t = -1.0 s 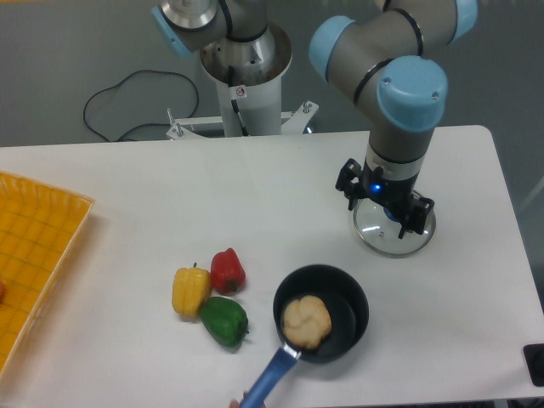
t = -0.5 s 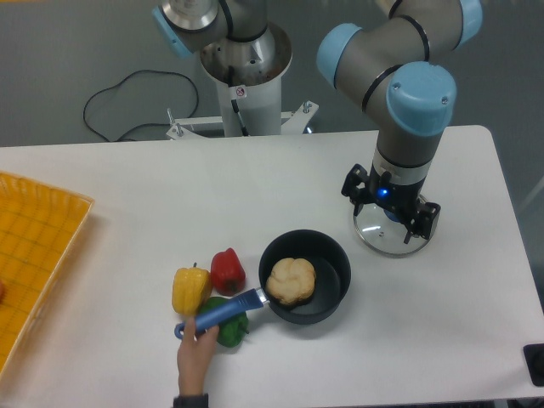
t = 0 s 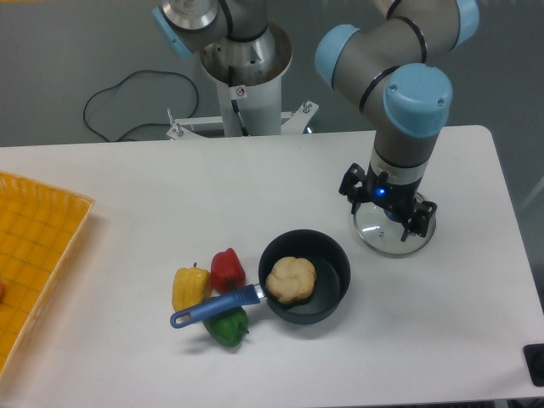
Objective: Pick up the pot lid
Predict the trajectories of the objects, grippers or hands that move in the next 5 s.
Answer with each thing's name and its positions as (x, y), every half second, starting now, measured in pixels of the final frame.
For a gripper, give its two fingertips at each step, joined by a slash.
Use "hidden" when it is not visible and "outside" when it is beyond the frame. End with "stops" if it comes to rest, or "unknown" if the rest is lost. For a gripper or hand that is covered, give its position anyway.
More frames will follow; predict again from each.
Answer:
gripper: (402, 237)/(357, 212) (417, 230)/(371, 209) (421, 219)/(384, 190) (408, 217)/(382, 182) (412, 219)/(387, 185) (413, 221)/(388, 188) (413, 225)/(389, 192) (411, 226)/(386, 193) (410, 227)/(386, 195) stops

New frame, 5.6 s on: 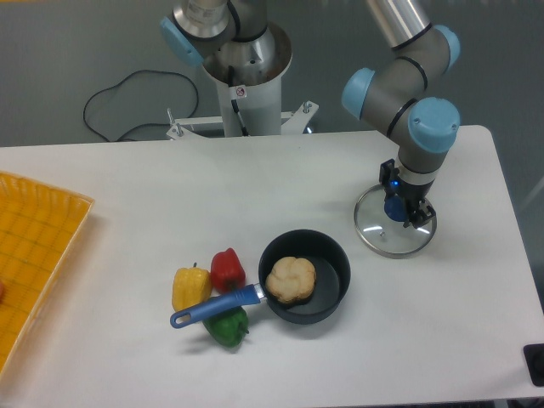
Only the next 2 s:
glass pot lid with blue knob: (395, 221) (404, 212) (413, 198) (421, 189) (425, 188)
gripper: (406, 223)/(390, 202) (415, 216)/(399, 195) (423, 202)/(407, 182) (435, 191)/(417, 169) (439, 190)/(420, 168)

